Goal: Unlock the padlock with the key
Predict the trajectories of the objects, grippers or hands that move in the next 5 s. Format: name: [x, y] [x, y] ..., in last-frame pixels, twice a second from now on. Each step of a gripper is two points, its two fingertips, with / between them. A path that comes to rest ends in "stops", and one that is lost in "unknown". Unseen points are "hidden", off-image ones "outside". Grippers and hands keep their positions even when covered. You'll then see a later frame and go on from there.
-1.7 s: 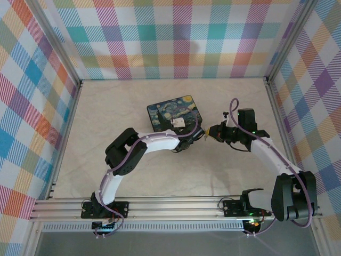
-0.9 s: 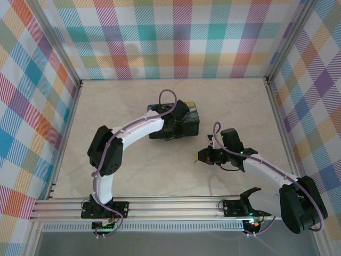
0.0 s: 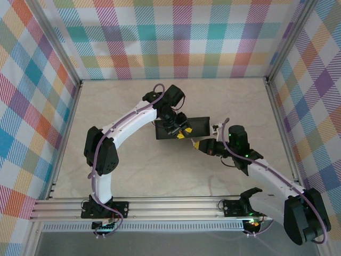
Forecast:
black tin box with Starry Night lid: [182, 126] [182, 126] [181, 126] [181, 125] [179, 125] [177, 124] [174, 124] [172, 123] [171, 123] [171, 123] [169, 122]
small metal padlock: [184, 132] [184, 132] [183, 131] [183, 131] [181, 130] [179, 129] [176, 128] [174, 127] [174, 127] [173, 127] [171, 126]
small silver keys on a ring: [193, 143] [192, 141] [191, 139] [190, 137] [189, 136] [186, 135] [184, 135] [182, 135] [181, 134] [180, 133] [179, 131]
robot's left gripper: [185, 135]/[189, 132] [185, 134]/[189, 131] [184, 133]/[188, 130] [184, 133]/[188, 129] [183, 133]/[187, 129] [181, 131]/[185, 128] [177, 130]/[180, 126] [175, 129]/[178, 126] stops
robot's right gripper: [195, 145]/[195, 145] [193, 140]/[193, 140] [193, 138]/[193, 138] [192, 138]/[192, 138] [191, 137]/[191, 137] [189, 134]/[189, 134] [183, 133]/[183, 133] [184, 136]/[184, 136] [183, 136]/[183, 136] [182, 134]/[182, 134] [181, 131]/[181, 131]

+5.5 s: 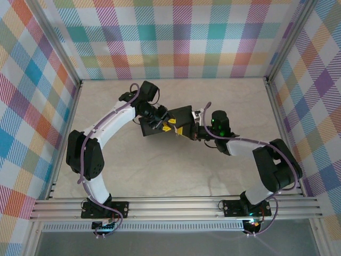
black tin box with Starry Night lid: [167, 121] [168, 119] [166, 114] [166, 114] [166, 114] [172, 119] [177, 126] [177, 126] [177, 126] [177, 127] [174, 133]
small metal padlock: [170, 125] [170, 125] hidden [167, 106] [167, 106] [174, 110] [180, 116] [180, 116] hidden hidden hidden
small silver keys on a ring: [176, 131] [177, 130] [175, 125] [176, 124] [179, 129] [186, 130] [194, 131] [195, 132] [196, 133] [194, 129] [192, 130]
robot's left gripper: [172, 127]/[175, 124] [174, 126]/[175, 125] [170, 119]/[170, 119] [140, 99]/[151, 94] [146, 96]/[157, 95] [158, 112]/[167, 112] [163, 108]/[172, 114] [185, 105]/[186, 116] [184, 112]/[184, 122] [185, 116]/[184, 120] [182, 124]/[181, 129]
robot's right gripper: [178, 131]/[178, 131] [178, 127]/[178, 127] [178, 126]/[178, 126] [179, 125]/[179, 125] [181, 130]/[181, 130] [188, 131]/[188, 131] [195, 131]/[195, 131] stops

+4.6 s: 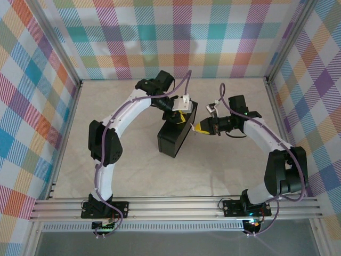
black tin box with Starry Night lid: [177, 127] [173, 134] [171, 137] [170, 138] stops
small silver keys on a ring: [193, 129] [192, 131] [188, 135] [185, 138] [185, 137] [186, 137] [187, 137] [186, 136] [185, 138] [184, 137] [182, 137]
robot's left gripper: [185, 116]/[184, 121] [182, 125]/[180, 130] [180, 127]/[178, 132] [179, 127]/[178, 132] [179, 129]/[177, 133] stops
robot's right gripper: [196, 129]/[196, 129] [195, 131]/[195, 131] [190, 135]/[190, 135] [187, 137]/[187, 137] [186, 137]/[186, 137] [191, 136]/[191, 136] [189, 136]/[189, 136] [188, 137]/[188, 137] [187, 138]/[187, 138] [185, 138]/[185, 138] [183, 135]/[183, 135]

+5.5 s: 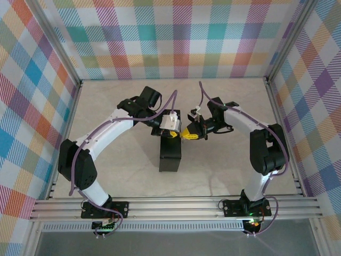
small silver keys on a ring: [181, 136] [184, 138] [185, 139] [183, 136] [183, 134] [186, 134] [187, 130] [187, 125] stops
robot's left gripper: [178, 129]/[177, 134] [177, 132]/[176, 137] [179, 134]/[177, 139] [178, 132]/[177, 136] [182, 126]/[181, 131] [181, 124]/[180, 130] [182, 112]/[181, 121] [184, 112]/[185, 116] [188, 114]/[189, 117] [188, 115]/[189, 117] [186, 111]/[188, 113]
robot's right gripper: [183, 136]/[183, 136] [185, 135]/[185, 135] [186, 137]/[186, 137] [185, 135]/[185, 135] [185, 133]/[185, 133] [188, 134]/[188, 134] [189, 132]/[189, 132] [189, 124]/[189, 124] stops

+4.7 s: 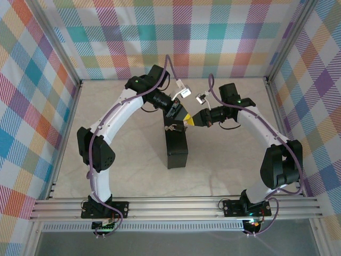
small silver keys on a ring: [185, 125] [185, 124] [185, 124] [184, 124] [184, 121] [184, 111] [185, 107] [185, 105] [187, 104] [186, 102] [186, 101]
robot's left gripper: [187, 114]/[189, 117] [185, 112]/[187, 114] [187, 116]/[188, 118] [188, 118]/[188, 118] [187, 115]/[187, 115] [186, 101]/[186, 101] [186, 98]/[186, 98] [186, 95]/[186, 95] [187, 94]/[187, 94] stops
robot's right gripper: [188, 123]/[188, 123] [187, 123]/[187, 123] [187, 123]/[187, 123] [187, 123]/[187, 123] [188, 123]/[189, 122] [190, 114]/[192, 116] [188, 103]/[188, 105] [187, 101]/[186, 103] [189, 99]/[189, 100] stops

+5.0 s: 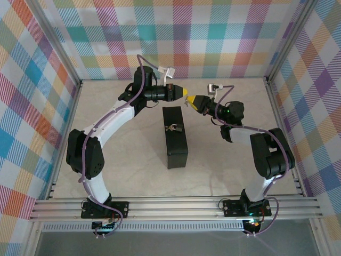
small silver keys on a ring: [186, 101] [185, 101] [188, 106] [190, 111] [192, 116] [193, 114] [191, 111] [191, 110] [191, 109] stops
robot's left gripper: [187, 92]/[187, 92] [187, 91]/[187, 91] [182, 94]/[185, 94] [186, 100]/[188, 102] [188, 109]/[189, 110] [190, 109]/[190, 109] [191, 105]/[191, 105] stops
robot's right gripper: [188, 98]/[188, 98] [187, 97]/[187, 97] [192, 100]/[192, 100] [192, 105]/[192, 105] [192, 113]/[192, 113] [193, 111]/[193, 112] [193, 110]/[194, 111] [194, 108]/[195, 109] [194, 106]/[194, 107] stops

